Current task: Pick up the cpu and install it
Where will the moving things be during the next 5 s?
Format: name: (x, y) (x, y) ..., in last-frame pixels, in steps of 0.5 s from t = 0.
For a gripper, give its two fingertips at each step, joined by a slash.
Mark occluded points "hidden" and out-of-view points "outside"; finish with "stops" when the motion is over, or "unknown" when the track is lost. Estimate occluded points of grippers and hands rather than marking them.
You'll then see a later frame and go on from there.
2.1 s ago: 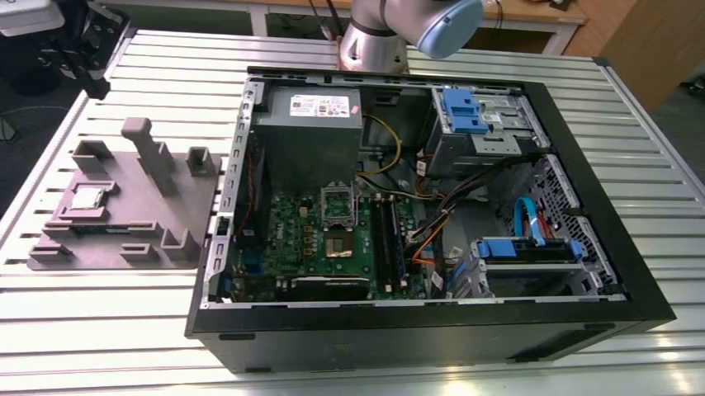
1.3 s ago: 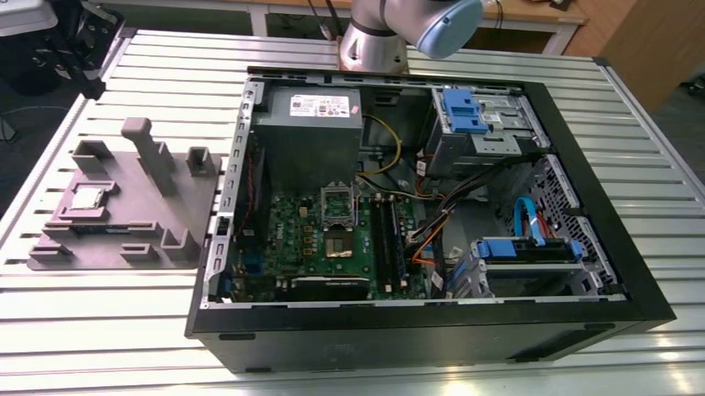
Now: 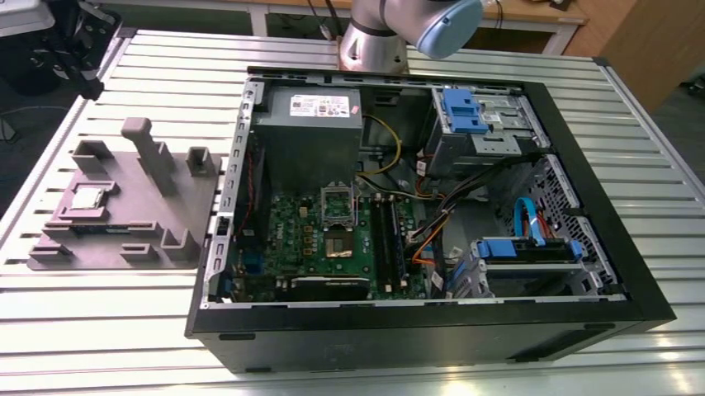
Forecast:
gripper: (101, 105)/(100, 105) (98, 107)/(98, 107) (97, 107)/(97, 107) (96, 107)/(96, 107) (93, 107)/(93, 107) (89, 107)/(89, 107) stops

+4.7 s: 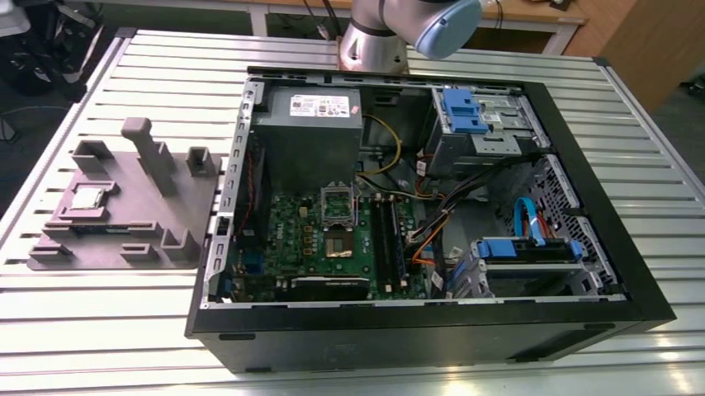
gripper: (84, 108)/(84, 108) (83, 108)/(83, 108) (82, 108)/(81, 108) (81, 108)/(80, 108) (80, 108)/(79, 108) (80, 108)/(79, 108) (80, 108)/(79, 108) (90, 108)/(69, 108) (97, 107)/(60, 106) (100, 108)/(55, 107) (99, 109)/(54, 107)

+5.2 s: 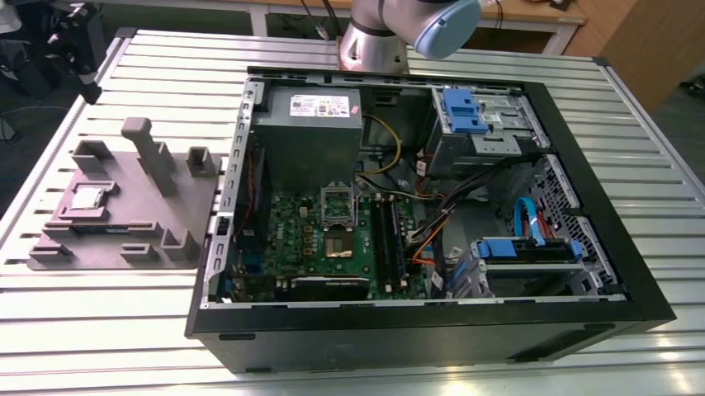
gripper: (99, 109)/(54, 108) (99, 110)/(54, 108) (99, 110)/(54, 109) (96, 110)/(51, 109) (78, 112)/(33, 110) (76, 112)/(31, 111) (75, 112)/(30, 111) (75, 114)/(31, 113) (75, 117)/(31, 116) (78, 122)/(35, 121) (79, 124)/(36, 122)

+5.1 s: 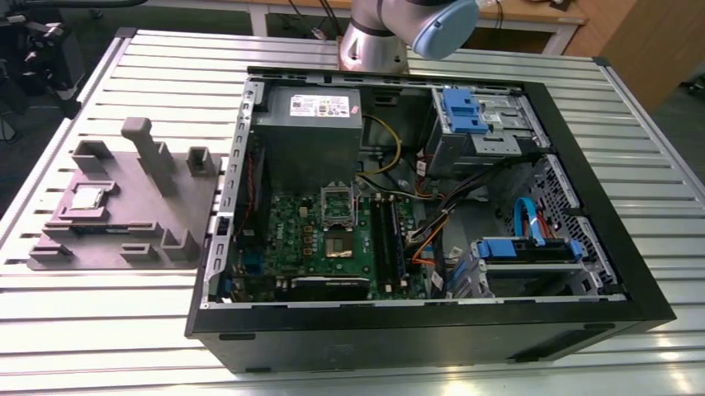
gripper: (79, 124)/(36, 122) (80, 124)/(37, 123) (81, 126)/(37, 124) (82, 127)/(39, 126) (83, 129)/(40, 127) (84, 130)/(42, 129) (86, 132)/(43, 131) stops

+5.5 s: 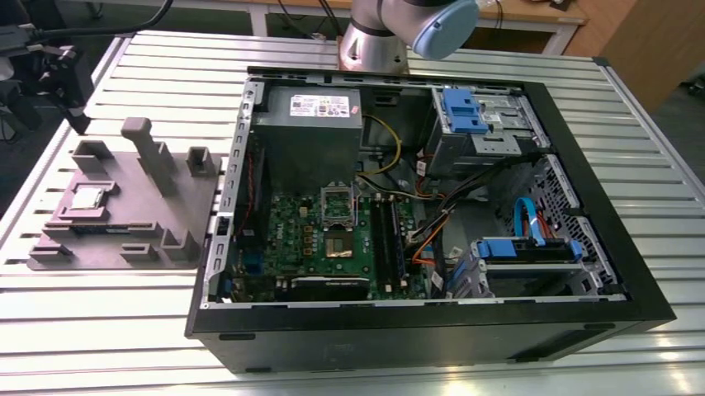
gripper: (90, 138)/(48, 137) (90, 139)/(48, 138) (90, 139)/(48, 138) (91, 140)/(49, 139) (90, 145)/(48, 144) (87, 148)/(46, 147) (86, 150)/(46, 149) (87, 151)/(47, 150) (88, 152)/(47, 151) (88, 153)/(48, 152) (92, 157)/(52, 156)

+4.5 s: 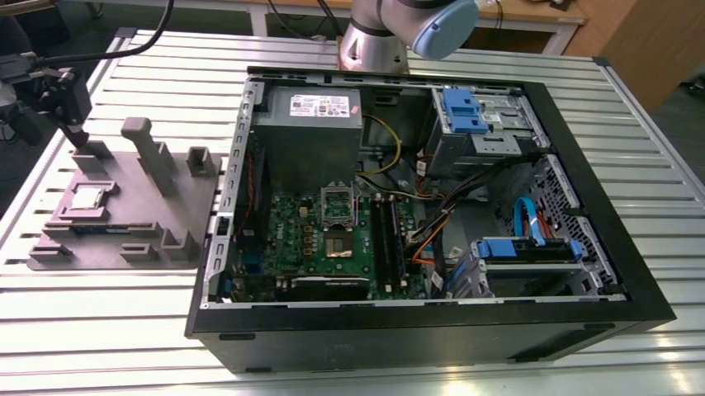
gripper: (88, 153)/(48, 152) (92, 157)/(52, 156) (93, 163)/(54, 163) (94, 168)/(55, 168) (96, 173)/(57, 173) (96, 175)/(58, 175) (98, 180)/(60, 180) (100, 184)/(63, 184) (102, 187)/(65, 188) stops

